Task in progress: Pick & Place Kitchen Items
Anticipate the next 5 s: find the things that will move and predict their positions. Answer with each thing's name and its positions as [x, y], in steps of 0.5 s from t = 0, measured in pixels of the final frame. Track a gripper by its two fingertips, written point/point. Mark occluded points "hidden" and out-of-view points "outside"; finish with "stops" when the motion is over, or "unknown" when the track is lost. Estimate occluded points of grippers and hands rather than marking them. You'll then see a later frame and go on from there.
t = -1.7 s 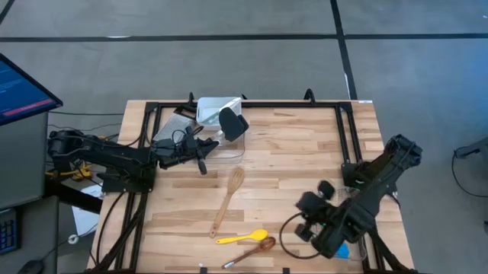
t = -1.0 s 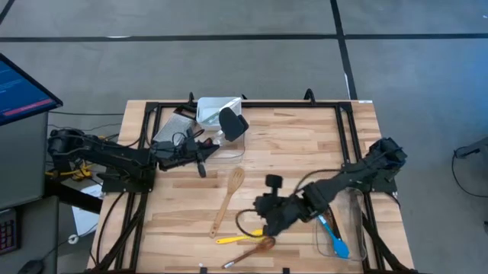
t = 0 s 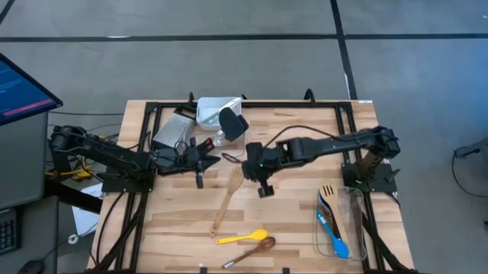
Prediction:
robot's left gripper: [221, 159]/[221, 159] [221, 159]/[221, 159] [223, 170]/[223, 170] [222, 178]/[222, 178] [232, 176]/[232, 176] [244, 179]/[244, 179] [239, 182]/[239, 182] [234, 194]/[234, 194] [228, 212]/[229, 212] [210, 226]/[211, 226] [210, 227]/[210, 227]
robot's right gripper: [245, 176]/[245, 176] [254, 157]/[254, 157] [250, 169]/[250, 169] [245, 163]/[245, 163] [246, 164]/[246, 164] [252, 168]/[252, 168] [256, 176]/[256, 176] [252, 172]/[252, 172] [252, 175]/[252, 175] [251, 179]/[251, 179] [251, 176]/[251, 176]

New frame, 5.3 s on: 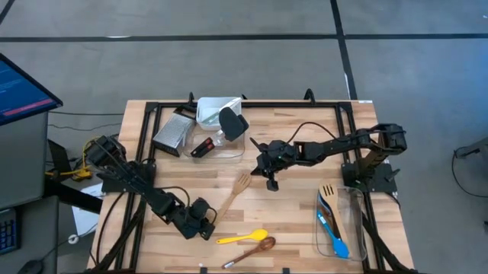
light wooden slotted spoon: [230, 200] [233, 193] [235, 180] [235, 176] stops
robot's left gripper: [210, 227]/[210, 227] [210, 216]/[210, 216] [213, 200]/[213, 200] [210, 194]/[210, 194] [210, 195]/[210, 195] [210, 193]/[210, 193] [212, 188]/[212, 188] [217, 180]/[217, 180] [215, 189]/[215, 189] [232, 177]/[232, 177] [226, 177]/[226, 177]
robot's right gripper: [251, 174]/[251, 174] [251, 172]/[251, 172] [253, 173]/[253, 173] [254, 167]/[254, 167] [253, 154]/[253, 154] [256, 159]/[256, 159] [263, 163]/[263, 163] stops

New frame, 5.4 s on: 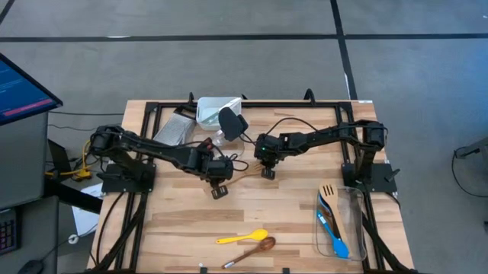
light wooden slotted spoon: [238, 177] [238, 177] [238, 177] [238, 177] [238, 177] [238, 177] [239, 173] [242, 161] [239, 141] stops
robot's left gripper: [222, 177]/[222, 178] [215, 178]/[217, 185] [216, 178]/[220, 188] [215, 179]/[219, 189] [216, 183]/[218, 187] [217, 185]/[218, 187] [218, 185]/[220, 188] [217, 175]/[218, 178] [218, 159]/[220, 161] stops
robot's right gripper: [260, 163]/[260, 163] [260, 163]/[260, 163] [260, 163]/[260, 163] [260, 163]/[260, 163] [259, 162]/[259, 162] [259, 162]/[259, 162] [262, 165]/[262, 165] [268, 163]/[268, 163] [269, 148]/[269, 148] [258, 145]/[258, 144] [243, 145]/[246, 135]

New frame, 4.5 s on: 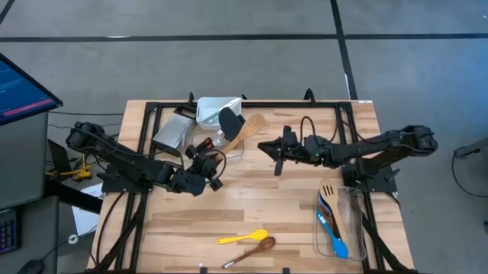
light wooden slotted spoon: [240, 138] [240, 138] [240, 139] [240, 141] [255, 134] [290, 126] [318, 145] [333, 177] [336, 198] [329, 214] [327, 214]
robot's right gripper: [258, 145]/[258, 144] [243, 145]/[246, 135] [239, 131]/[242, 124] [239, 133]/[239, 132] [252, 130]/[252, 129] [284, 116]/[284, 115] [314, 134]/[315, 134] [328, 162]/[328, 161] [330, 182]/[331, 181] [325, 195]/[326, 194] [319, 200]/[320, 200]

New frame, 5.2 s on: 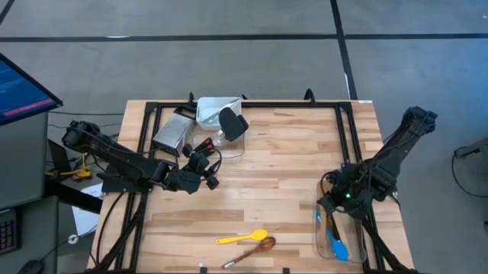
robot's left gripper: [215, 153]/[221, 160] [215, 153]/[221, 160] [215, 153]/[221, 160] [215, 153]/[221, 160] [215, 153]/[221, 160] [223, 168]/[226, 175] [225, 198]/[225, 198] [223, 217]/[223, 217] [235, 239]/[235, 239] [229, 248]/[229, 248] [224, 247]/[224, 247]
robot's right gripper: [319, 202]/[319, 201] [323, 205]/[330, 200] [327, 194]/[329, 192] [313, 175]/[313, 172] [291, 176]/[291, 172] [275, 178]/[275, 178] [264, 175]/[264, 175] [263, 174]/[263, 174] [264, 198]/[264, 198] [268, 218]/[268, 218] [257, 230]/[257, 230]

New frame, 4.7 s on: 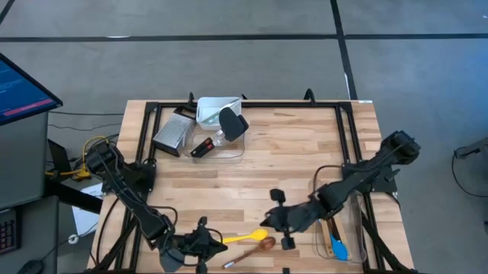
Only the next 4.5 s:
yellow spoon: [245, 237] [245, 237] [245, 237] [244, 247] [244, 253] stops
dark brown wooden spoon: [252, 252] [252, 252] [252, 252] [251, 263] [250, 270] stops
robot's left gripper: [227, 250]/[227, 250] [220, 248]/[220, 248] [222, 247]/[222, 247] [221, 245]/[221, 245] [218, 244]/[218, 244] [219, 243]/[219, 243] [225, 246]/[225, 246] [236, 262]/[236, 262] [249, 245]/[249, 245] [250, 252]/[250, 252]
robot's right gripper: [261, 225]/[261, 225] [257, 228]/[257, 228] [255, 223]/[255, 223] [255, 223]/[255, 223] [255, 223]/[255, 223] [260, 231]/[260, 231] [262, 235]/[262, 235] [261, 225]/[261, 225] [261, 223]/[261, 223] [264, 222]/[264, 222]

